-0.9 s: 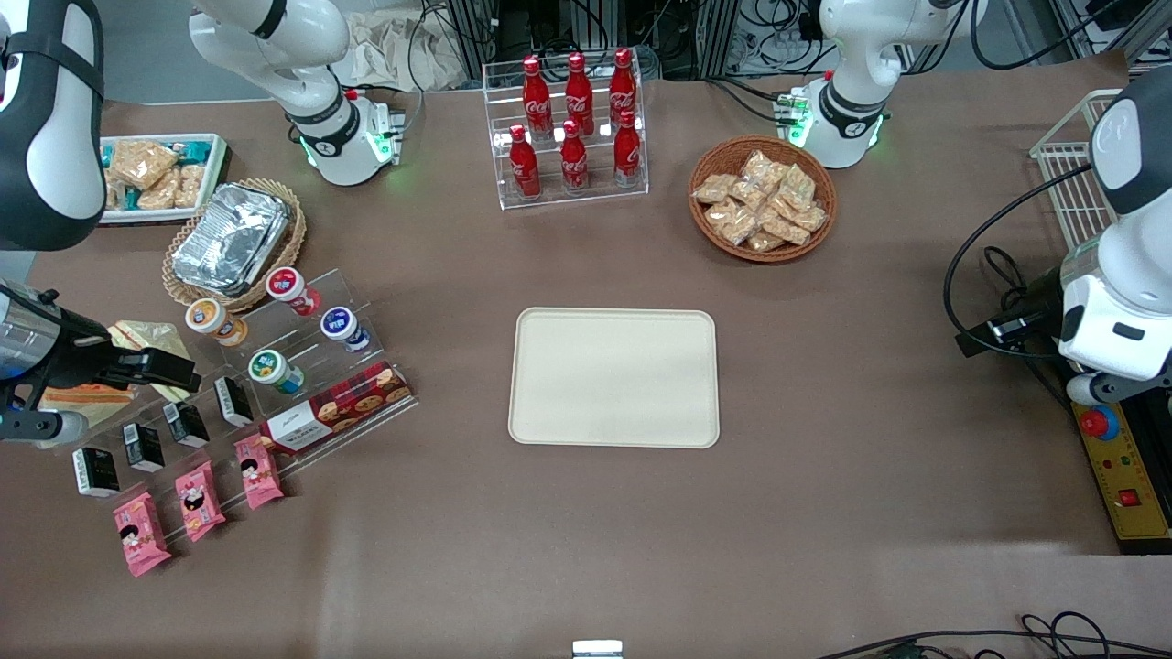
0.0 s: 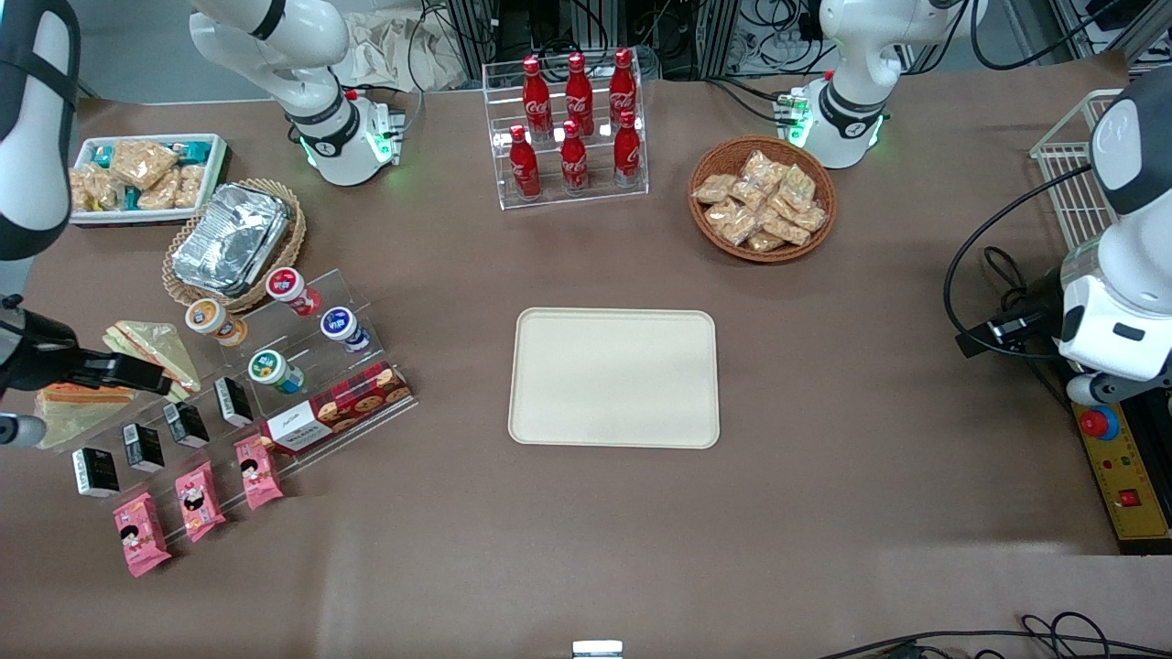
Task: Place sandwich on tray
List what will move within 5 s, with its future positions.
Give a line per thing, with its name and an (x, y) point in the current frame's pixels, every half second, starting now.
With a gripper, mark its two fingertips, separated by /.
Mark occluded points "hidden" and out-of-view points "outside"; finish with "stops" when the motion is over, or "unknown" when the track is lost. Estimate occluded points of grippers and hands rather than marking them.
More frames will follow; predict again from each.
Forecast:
wrapped sandwich with orange filling: (79, 406) (79, 406) (79, 406) (79, 406) (79, 406) (79, 406) (79, 406) (74, 409) (67, 412) (62, 416) (134, 430)
left gripper: (172, 388)/(165, 373) (136, 386)/(136, 374) (97, 386)/(105, 375) (59, 389)/(41, 352) (55, 394)/(25, 347) (55, 404)/(28, 357) (54, 415)/(29, 368) (54, 417)/(30, 376) (54, 413)/(30, 384) (57, 410)/(33, 392) (126, 411)/(110, 393)

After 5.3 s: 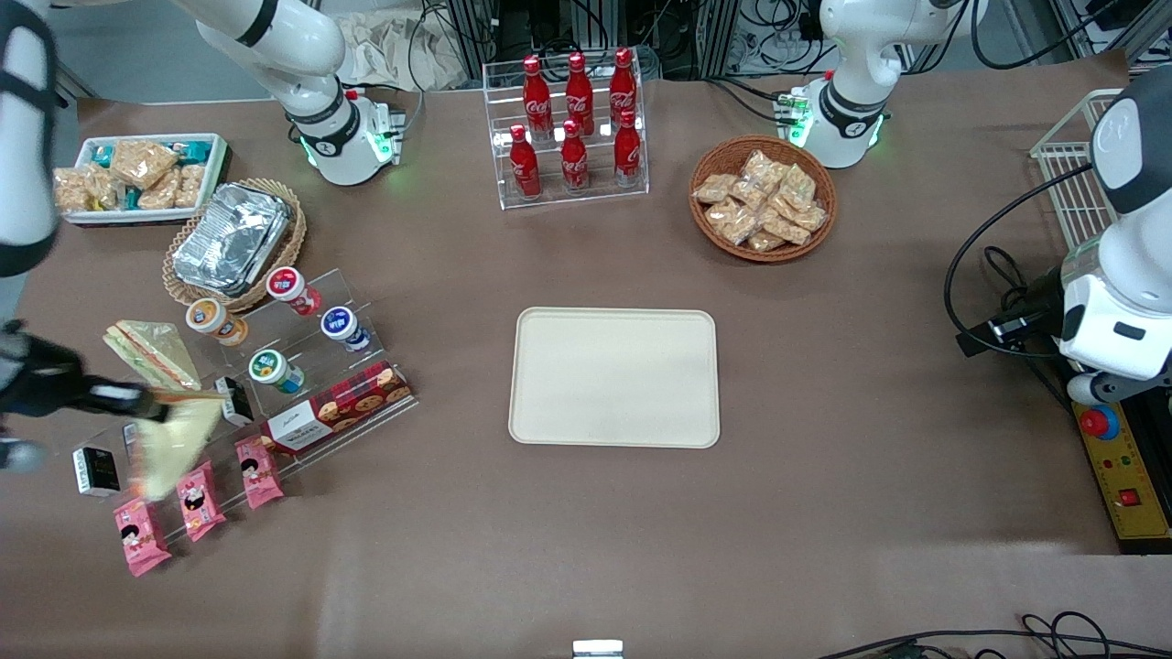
wrapped sandwich with orange filling: (174, 438) (360, 416) (514, 395) (596, 371) (604, 403) stops
left gripper: (165, 412)/(154, 394) (349, 390)/(354, 367) (497, 374)/(515, 363) (574, 349)/(605, 343) (580, 385)/(618, 378) (576, 399)/(617, 393) (576, 403)/(617, 395) (559, 404)/(583, 384) (480, 404)/(482, 375) (309, 398)/(305, 373) (213, 377)/(206, 354)

